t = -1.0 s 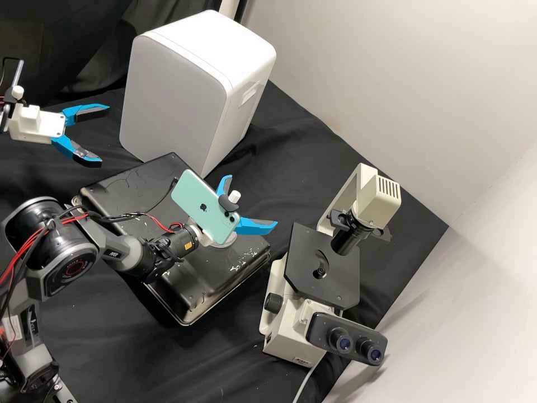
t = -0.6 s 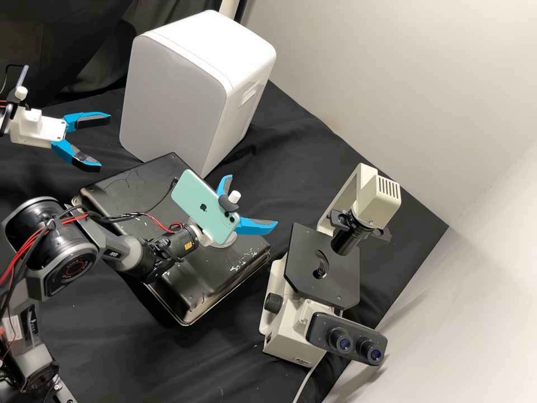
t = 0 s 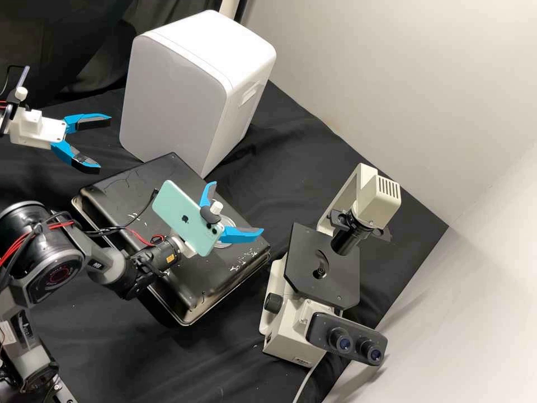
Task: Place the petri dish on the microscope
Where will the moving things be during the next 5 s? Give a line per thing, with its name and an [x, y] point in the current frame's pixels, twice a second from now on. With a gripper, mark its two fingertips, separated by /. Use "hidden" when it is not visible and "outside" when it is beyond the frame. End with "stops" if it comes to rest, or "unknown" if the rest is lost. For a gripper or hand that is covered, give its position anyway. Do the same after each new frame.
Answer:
clear round petri dish: [219, 230] [219, 230] [219, 230] [219, 230] [219, 230] [223, 232] [228, 234] [234, 233] [243, 233] [253, 233] [267, 237]
right gripper: [216, 182]/[263, 230] [204, 192]/[252, 239] [199, 200]/[245, 246] [205, 201]/[251, 248] [207, 201]/[253, 249] [213, 206]/[251, 245] [222, 209]/[253, 244] [230, 207]/[259, 243] [239, 205]/[268, 244] [251, 204]/[279, 246] [266, 209]/[292, 251]

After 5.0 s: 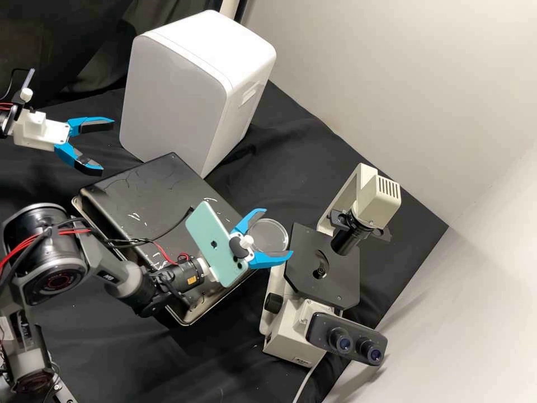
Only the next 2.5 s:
clear round petri dish: [268, 238] [288, 250] [304, 256] [315, 258] [321, 258] [321, 259]
right gripper: [267, 210]/[293, 252] [288, 224]/[312, 266] [304, 229]/[327, 273] [316, 231]/[339, 272] [320, 231]/[344, 271] [321, 232]/[346, 272]

